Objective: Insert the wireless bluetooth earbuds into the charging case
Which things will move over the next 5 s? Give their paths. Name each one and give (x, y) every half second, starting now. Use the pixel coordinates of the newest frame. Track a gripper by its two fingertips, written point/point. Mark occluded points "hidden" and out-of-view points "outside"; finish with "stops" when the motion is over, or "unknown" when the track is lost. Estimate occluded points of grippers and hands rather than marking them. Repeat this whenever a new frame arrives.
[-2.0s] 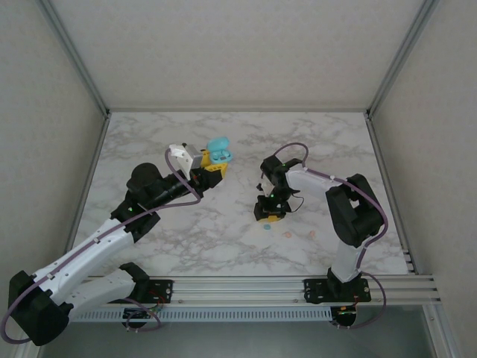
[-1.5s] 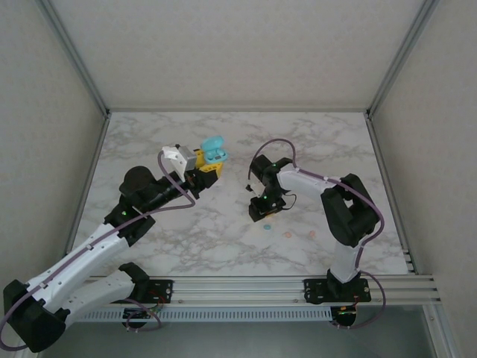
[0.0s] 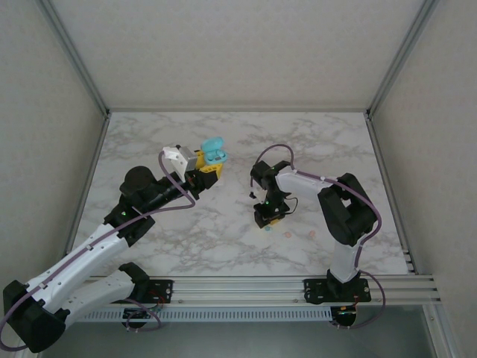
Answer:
blue charging case: (213, 151) (216, 151) (220, 151) (225, 150) (225, 148) (227, 152) stops
robot's left gripper: (212, 153)/(218, 160) (213, 153)/(219, 161) (213, 154)/(220, 161) (223, 153)/(230, 160) (223, 151)/(229, 158) (224, 155)/(231, 162) stops
robot's right gripper: (261, 228)/(268, 225) (263, 230)/(268, 227) (263, 224)/(266, 223) (269, 180)/(272, 179) (270, 161)/(273, 161) (259, 157)/(262, 157) (250, 148)/(252, 148) (238, 151)/(240, 152) (225, 154)/(228, 156) stops

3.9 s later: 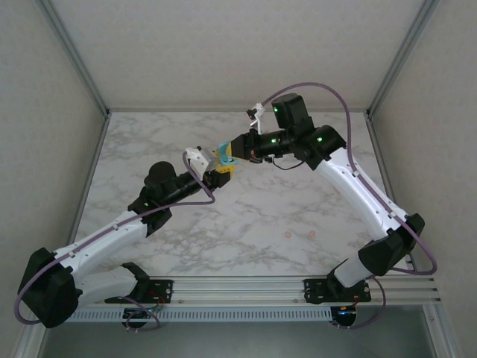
robot's right gripper: (226, 154)/(229, 155) (222, 155)/(224, 156) (222, 157)/(226, 159) (222, 157)/(227, 159) (222, 156)/(228, 158) (225, 155)/(232, 156) (245, 131)/(258, 134) (230, 128)/(243, 134) (222, 141)/(234, 147) (224, 155)/(233, 162) (223, 157)/(227, 164)

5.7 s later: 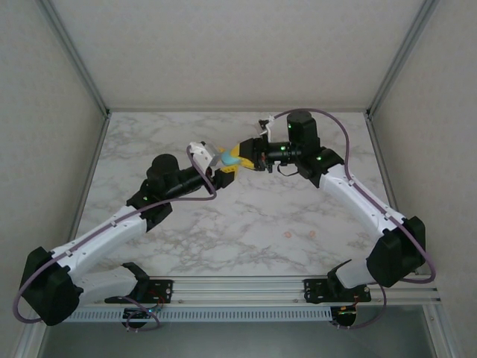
blue charging case: (231, 158) (240, 164) (237, 171) (239, 176) stops
pink charging case: hidden hidden (341, 184) (341, 184) (341, 184) (337, 184) (321, 182) (307, 181) hidden (268, 178) (260, 177)
robot's left gripper: (226, 151)/(236, 163) (210, 152)/(227, 166) (183, 153)/(206, 159) (176, 154)/(201, 159) (174, 154)/(202, 159) (175, 154)/(203, 159) (177, 155)/(204, 160) (179, 147)/(206, 147) (187, 145)/(212, 144) (200, 150)/(219, 148) (214, 155)/(228, 154)
robot's right gripper: (232, 156)/(234, 160) (244, 154)/(246, 158) (237, 170)/(240, 174) (238, 173)/(248, 181) (322, 153)/(336, 166) (329, 180)/(344, 189) (330, 183)/(339, 187) (295, 179)/(305, 181) (279, 190)/(290, 190) (269, 187)/(279, 184) (250, 183)/(256, 174)

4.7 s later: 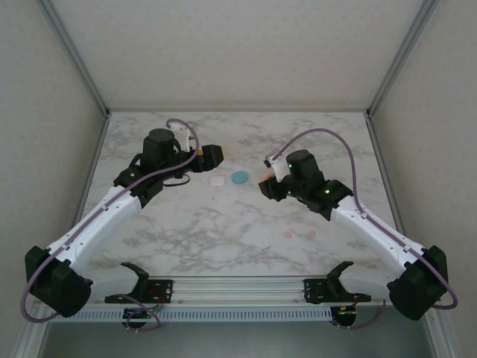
pink charging case: (268, 178) (255, 177) (254, 176) (254, 175) (248, 161) (248, 156) (248, 155) (252, 160) (250, 169) stops
robot's left gripper: (204, 151)/(221, 149) (225, 161)/(238, 161) (241, 169)/(252, 169) (250, 170)/(253, 170) (241, 159)/(243, 158) (242, 152)/(243, 151) (241, 151)/(242, 150) (231, 155)/(238, 153) (229, 158)/(236, 174) (243, 163)/(246, 179) (247, 164)/(249, 177)
robot's right gripper: (260, 184)/(268, 178) (248, 183)/(254, 173) (246, 181)/(252, 171) (246, 180)/(252, 169) (257, 186)/(269, 169) (250, 177)/(260, 160) (245, 166)/(251, 153) (250, 172)/(254, 163) (253, 179)/(254, 170) stops

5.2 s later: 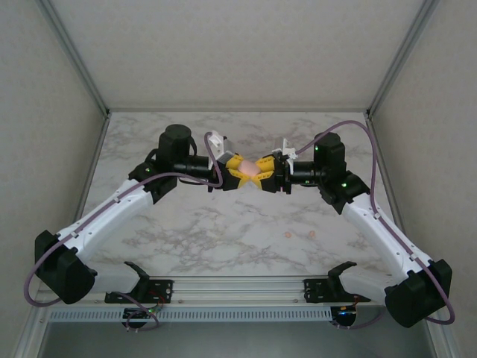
pink charging case: (249, 169) (249, 169) (249, 170) (249, 170) (250, 169) (249, 166) (249, 162) (248, 158) (246, 158) (247, 154) (250, 150)
robot's left gripper: (248, 166)/(249, 176) (248, 168)/(249, 176) (248, 168)/(249, 178) (248, 167)/(250, 178) (249, 167)/(250, 177) (248, 166)/(249, 175) (248, 168)/(250, 178) (246, 158)/(249, 166) (243, 155)/(247, 162) (245, 154)/(248, 162) (248, 147)/(252, 156)
robot's right gripper: (252, 179)/(252, 171) (252, 181)/(253, 172) (252, 181)/(253, 172) (252, 181)/(253, 172) (252, 180)/(253, 171) (253, 180)/(255, 169) (256, 166)/(261, 156) (264, 148)/(276, 146) (291, 154)/(306, 157) (260, 150)/(267, 160) (250, 148)/(252, 157)

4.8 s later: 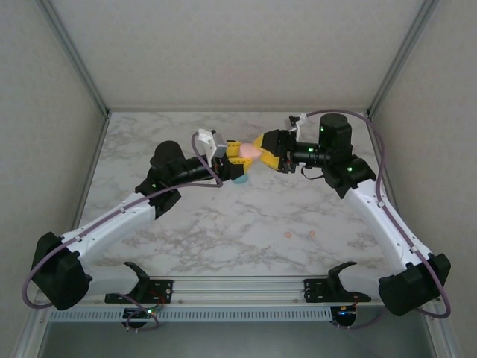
robot's left gripper: (247, 148)/(251, 156) (248, 146)/(252, 155) (249, 143)/(255, 155) (251, 142)/(257, 154) (251, 138)/(257, 151) (252, 139)/(258, 152) (253, 140)/(259, 153) (253, 140)/(259, 152) (254, 141)/(258, 151) (254, 142)/(259, 151) (256, 146)/(259, 154)

